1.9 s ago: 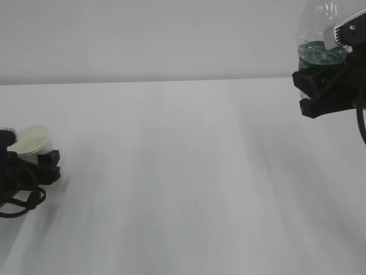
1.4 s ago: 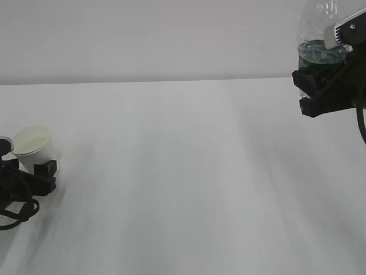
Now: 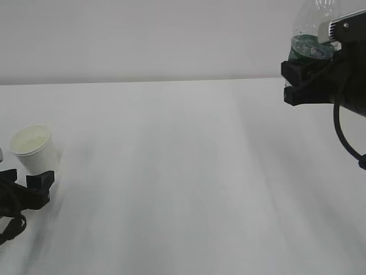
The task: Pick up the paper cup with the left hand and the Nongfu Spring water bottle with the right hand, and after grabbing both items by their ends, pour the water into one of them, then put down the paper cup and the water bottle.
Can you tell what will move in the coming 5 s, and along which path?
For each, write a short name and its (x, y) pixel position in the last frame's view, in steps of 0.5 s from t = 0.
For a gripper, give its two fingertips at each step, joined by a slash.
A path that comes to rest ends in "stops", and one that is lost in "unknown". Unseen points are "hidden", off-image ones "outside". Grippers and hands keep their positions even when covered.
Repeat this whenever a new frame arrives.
clear water bottle with green label: (312, 42) (302, 56) (298, 82) (291, 99) (285, 120) (282, 121) (276, 123) (271, 124) stops
robot's left gripper: (19, 175)/(50, 176) (19, 168)/(47, 170) (16, 152)/(45, 155) (20, 138)/(49, 143) (20, 134)/(48, 138) (19, 140)/(47, 145) stops
robot's right gripper: (287, 70)/(308, 62) (278, 81)/(297, 75) (274, 103)/(292, 98) (267, 117)/(284, 113) (263, 138)/(279, 135) (260, 140)/(276, 137) (257, 137)/(273, 132) (252, 138)/(268, 133) (248, 137)/(270, 131) (248, 137)/(273, 130) (261, 142)/(288, 134)

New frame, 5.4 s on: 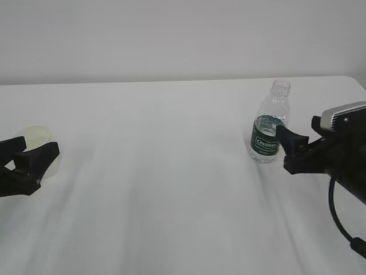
robot's left gripper: (28, 143)/(55, 147) (19, 121)/(45, 123) outside/(21, 92) outside outside stops
robot's right gripper: (281, 131)/(313, 122) (304, 104)/(341, 94) (323, 84)/(363, 74) (348, 1)/outside outside stops

